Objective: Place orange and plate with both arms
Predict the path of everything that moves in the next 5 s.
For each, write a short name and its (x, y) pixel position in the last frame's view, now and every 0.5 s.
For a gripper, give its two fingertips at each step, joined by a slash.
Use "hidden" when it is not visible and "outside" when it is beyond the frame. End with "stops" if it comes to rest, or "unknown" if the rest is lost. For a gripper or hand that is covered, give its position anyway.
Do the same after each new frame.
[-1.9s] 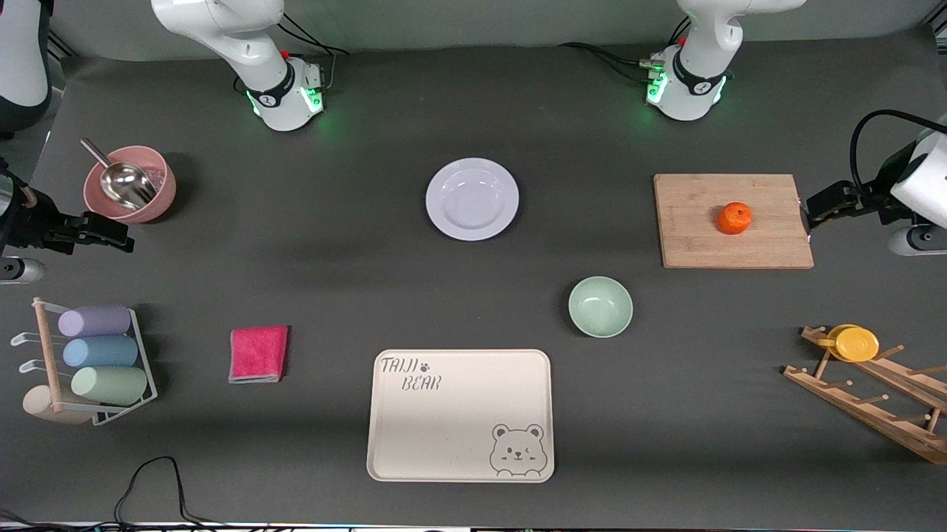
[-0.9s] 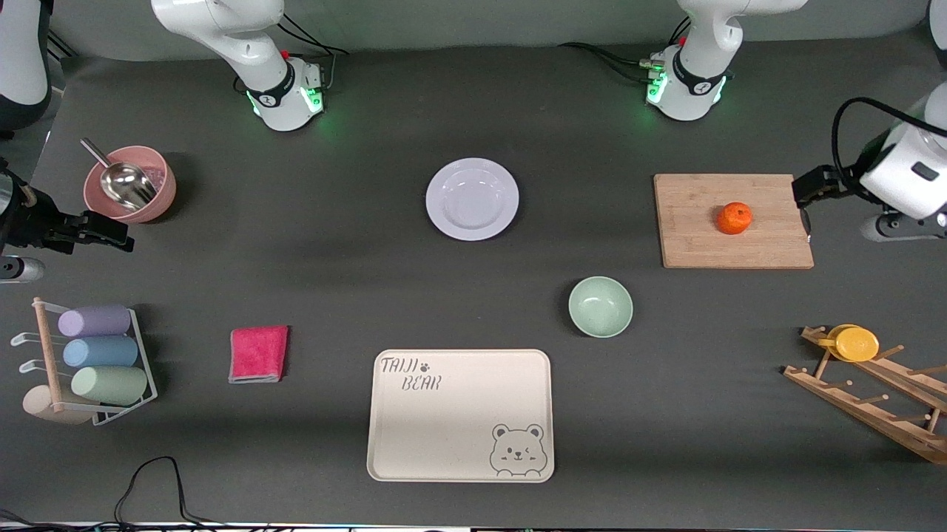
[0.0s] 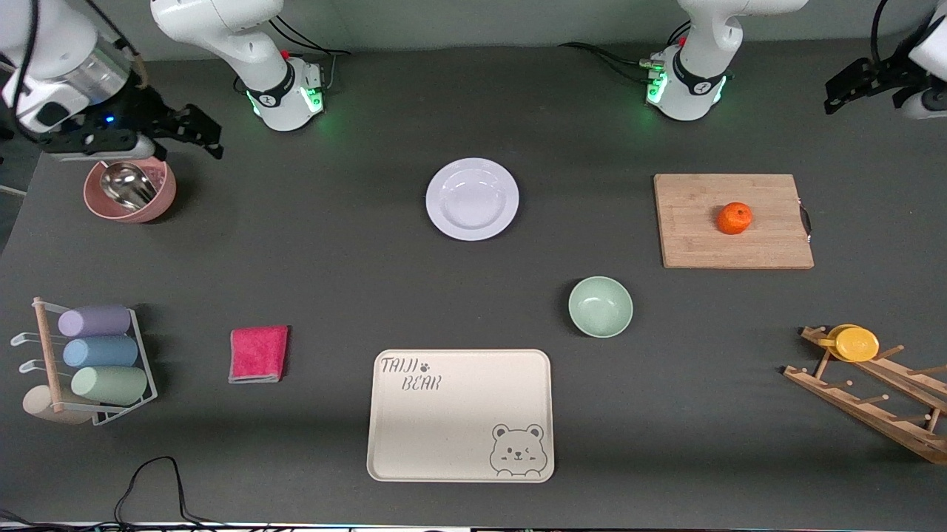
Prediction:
orange: (734, 219) (734, 219) (734, 219) (734, 219) (734, 219) (734, 219) (734, 219) (735, 220) (740, 220) (744, 222) (796, 209)
robot's left gripper: (829, 109)/(892, 104) (785, 152)/(840, 149) (734, 189)/(779, 188) (717, 207)/(758, 206) (708, 215)/(747, 213) (709, 215)/(747, 214) (722, 214)/(761, 216) (724, 214)/(763, 215) (728, 215)/(755, 215) (731, 216)/(758, 216) (785, 208)/(818, 207)
robot's right gripper: (168, 157)/(220, 155) (212, 140)/(263, 137) (242, 153)/(280, 143) (296, 170)/(319, 156) (330, 183)/(344, 167) (351, 197)/(360, 180) (364, 200)/(369, 183) stops

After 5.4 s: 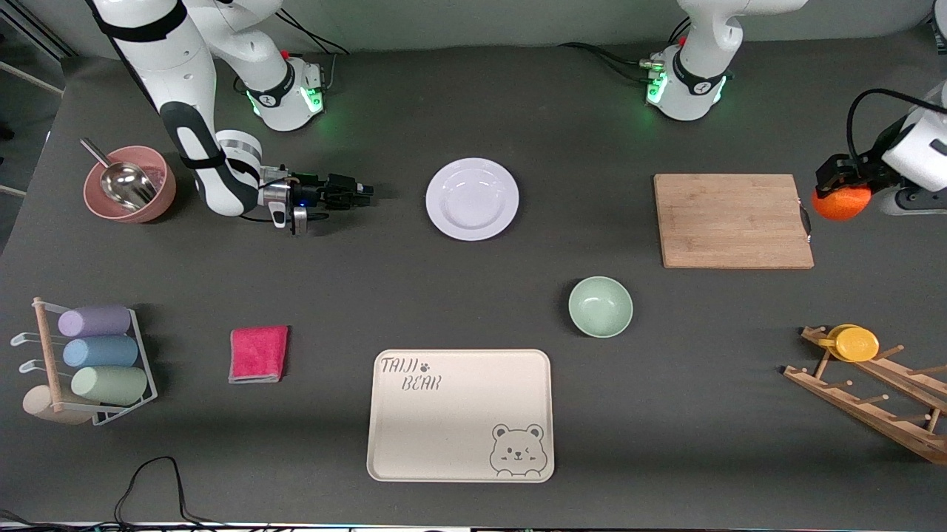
orange: (840, 198) (829, 203) (773, 205) (623, 211) (504, 213) hidden (472, 199) (472, 199) (472, 199) hidden hidden
robot's left gripper: (821, 193)/(862, 191) (813, 198)/(854, 197) (756, 200)/(795, 198) (609, 205)/(644, 201) (482, 208)/(513, 202) (455, 215)/(482, 209) (452, 199)/(477, 195) (454, 197)/(480, 193) (452, 204)/(488, 197) (511, 246)/(555, 237) (655, 267)/(707, 261)
robot's right gripper: (369, 201)/(373, 191) (371, 200)/(374, 192) (372, 200)/(374, 192) (372, 200)/(375, 192) (373, 201)/(375, 193) (373, 201)/(375, 194) (373, 201)/(375, 194) (373, 201)/(375, 193) (373, 202)/(375, 193) (380, 206)/(382, 198) (401, 208)/(404, 200)

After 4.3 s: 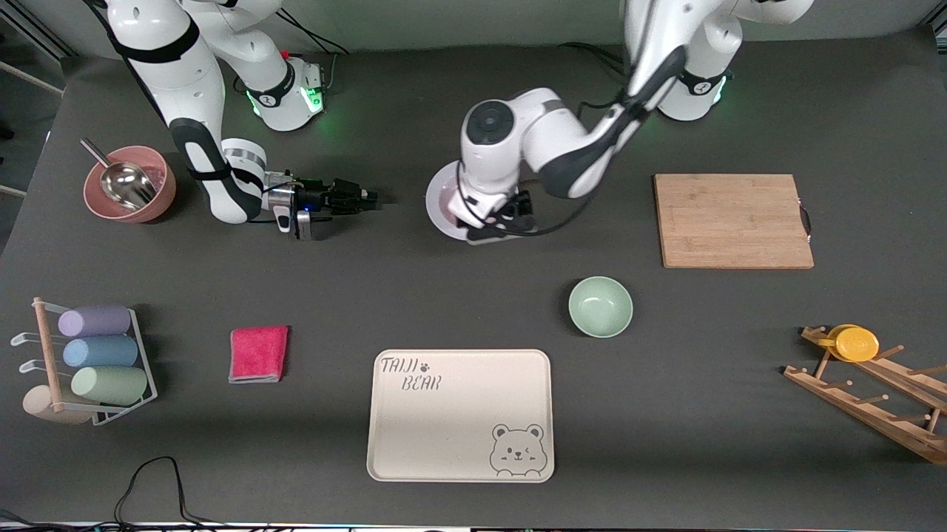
orange: hidden hidden (472, 199) (472, 199) (473, 199) (461, 198) (443, 196) (437, 229) (454, 316) (466, 393) (461, 401)
white round plate: (472, 198) (472, 198) (472, 198) (472, 198) (473, 198) (461, 196) (442, 194) (436, 227) (453, 314) (465, 391) (460, 398)
robot's left gripper: (473, 228)/(514, 221) (593, 262)/(642, 255) (728, 260)/(782, 256) (762, 248)/(819, 242) (768, 239)/(826, 233) (811, 228)/(872, 217) (806, 228)/(867, 217) stops
robot's right gripper: (375, 205)/(377, 197) (393, 207)/(395, 199) (415, 210)/(418, 202) (438, 209)/(441, 201) (439, 207)/(441, 204) (442, 208)/(442, 208) (406, 206)/(406, 206) (395, 235)/(395, 235) (410, 338)/(411, 338) (420, 402)/(420, 401) (419, 406)/(419, 405)

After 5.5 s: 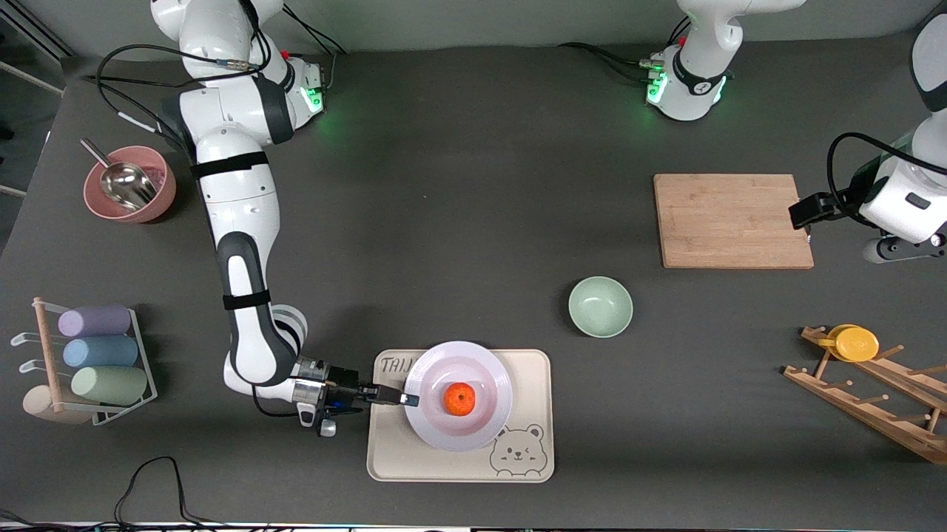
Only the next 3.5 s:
robot's left gripper: (797, 223)/(857, 214) (795, 223)/(856, 213) (795, 222)/(855, 213) (794, 222)/(854, 213) (793, 222)/(854, 213) (789, 219)/(849, 210) (775, 205)/(837, 198) unknown
robot's right gripper: (418, 402)/(418, 402) (416, 402)/(419, 401) (406, 402)/(414, 399) (342, 395)/(358, 389) (233, 335)/(264, 324) (109, 263)/(159, 252) (84, 242)/(139, 234) unknown

